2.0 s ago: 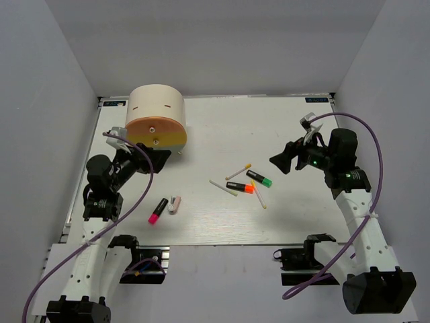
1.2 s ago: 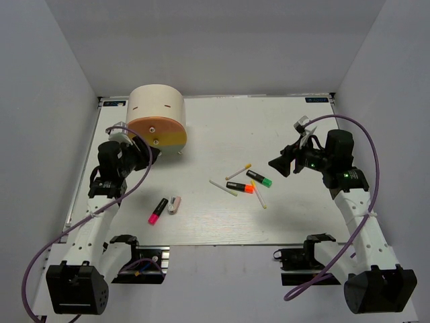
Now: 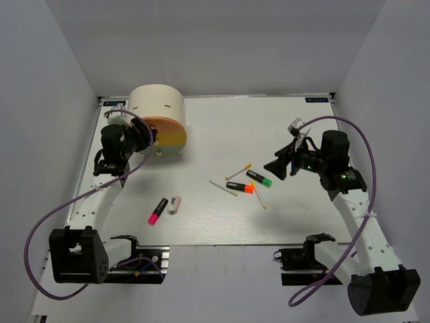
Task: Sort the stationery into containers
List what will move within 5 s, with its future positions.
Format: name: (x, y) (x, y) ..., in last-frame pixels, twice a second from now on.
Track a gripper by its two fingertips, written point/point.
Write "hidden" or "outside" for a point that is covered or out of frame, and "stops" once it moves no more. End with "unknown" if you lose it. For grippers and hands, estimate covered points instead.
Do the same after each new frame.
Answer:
white pen with pale yellow cap: (223, 188) (223, 188) (223, 188) (223, 188) (223, 188) (223, 188) (223, 188) (223, 188) (223, 188) (225, 187) (204, 145)
robot's left gripper: (146, 134)/(156, 130) (148, 132)/(156, 128) (151, 129)/(155, 127) (150, 134)/(154, 133) (145, 144)/(158, 139) (142, 149)/(157, 144) (141, 153)/(153, 153) (142, 154)/(157, 155) (142, 154)/(157, 155) (141, 154)/(155, 155) (138, 154)/(153, 155)
robot's right gripper: (264, 165)/(274, 154) (263, 167)/(274, 155) (263, 167)/(274, 155) (263, 167)/(274, 155) (263, 168)/(274, 155) (250, 177)/(256, 165) (227, 185)/(229, 180) (214, 187)/(218, 177) (214, 188)/(217, 180) (218, 186)/(218, 186) (196, 139)/(196, 139)

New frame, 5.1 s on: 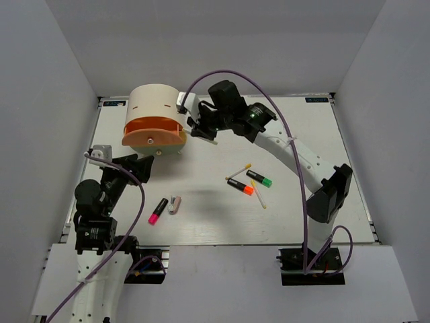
white pen with pale yellow cap: (200, 137) (177, 127) (164, 127) (159, 124) hidden hidden hidden hidden hidden hidden hidden
robot's left gripper: (137, 154)/(152, 155) (131, 153)/(147, 154) (128, 153)/(144, 153) (127, 153)/(143, 153) (126, 152)/(142, 152) (135, 152)/(140, 152) (138, 152)/(151, 154) (143, 153)/(156, 155) stops
robot's right gripper: (192, 133)/(192, 133) (167, 122)/(167, 122) (155, 126)/(155, 126) (149, 122)/(149, 121) (148, 128)/(149, 116) (178, 117)/(178, 117) (230, 165)/(233, 156) (240, 178)/(240, 169) (239, 171)/(236, 162) (241, 174)/(238, 168) (238, 169)/(238, 169)

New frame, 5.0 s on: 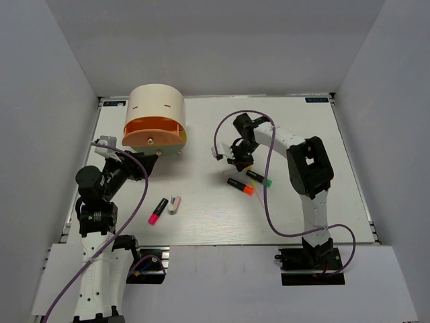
white pen with amber cap: (237, 170) (207, 132) (167, 125) (163, 123) (161, 122) (158, 121) stops
robot's left gripper: (144, 153)/(157, 155) (142, 152)/(155, 155) (137, 152)/(151, 154) (136, 151)/(150, 153) (136, 151)/(150, 153) (145, 152)/(160, 156) (164, 154)/(174, 158) (202, 164)/(213, 167) (248, 185)/(253, 186) (259, 191)/(268, 190) (256, 194)/(265, 193)
robot's right gripper: (238, 169)/(238, 169) (207, 131)/(207, 131) (167, 125)/(167, 124) (157, 125)/(157, 125) (156, 128)/(157, 119) (175, 115)/(175, 113) (252, 139)/(264, 130) (265, 148)/(279, 141) (293, 139)/(293, 138) (301, 138)/(303, 137) (302, 137)/(305, 137)

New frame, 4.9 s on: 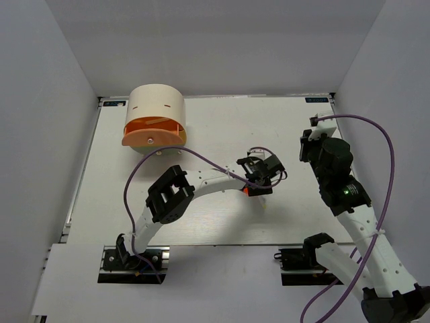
white pen with bright yellow cap: (259, 194) (259, 194) (257, 195) (251, 196) (249, 196) (245, 199) (240, 188) hidden hidden hidden hidden
robot's left gripper: (258, 194)/(266, 193) (256, 196)/(264, 195) (254, 198)/(261, 196) (243, 200)/(251, 200) (244, 197)/(252, 199) (248, 200)/(248, 200) (242, 199)/(242, 199) (210, 153)/(211, 153) (163, 123)/(163, 123) (159, 115)/(159, 114) (151, 110)/(151, 110)

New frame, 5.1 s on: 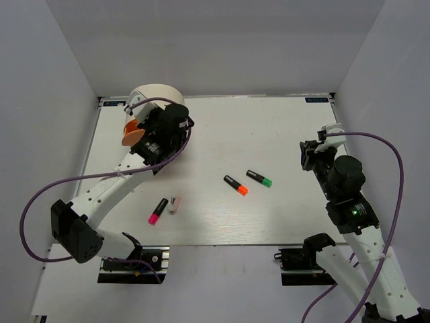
robot's left gripper: (150, 110)/(150, 109) (154, 116)/(154, 115) (152, 122)/(158, 115) (151, 117)/(160, 109) (158, 120)/(160, 119) (155, 149)/(169, 147) (145, 146)/(161, 143) (142, 137)/(157, 134) (141, 134)/(156, 130) (141, 133)/(156, 129) (145, 141)/(158, 137)

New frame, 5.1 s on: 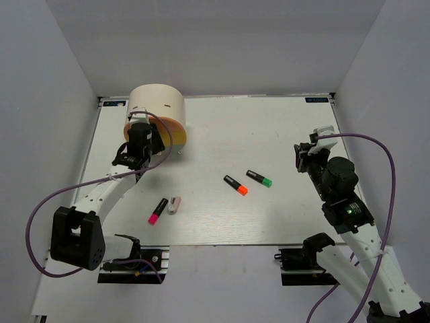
robot's left gripper: (147, 142)/(159, 139) (150, 141)/(161, 138) (152, 143)/(161, 140) (151, 144)/(159, 141) (152, 142)/(158, 141) (152, 144)/(157, 143) (149, 153)/(154, 151) (148, 155)/(155, 153) (142, 162)/(159, 156) (148, 163)/(164, 159) (151, 155)/(172, 159)
robot's right gripper: (295, 144)/(300, 143) (294, 146)/(298, 144) (293, 146)/(298, 144) (293, 146)/(298, 144) (294, 145)/(298, 144) (294, 145)/(298, 144) (294, 145)/(298, 144) (293, 146)/(298, 144) (286, 148)/(298, 144) (262, 165)/(274, 156) (237, 180)/(246, 168)

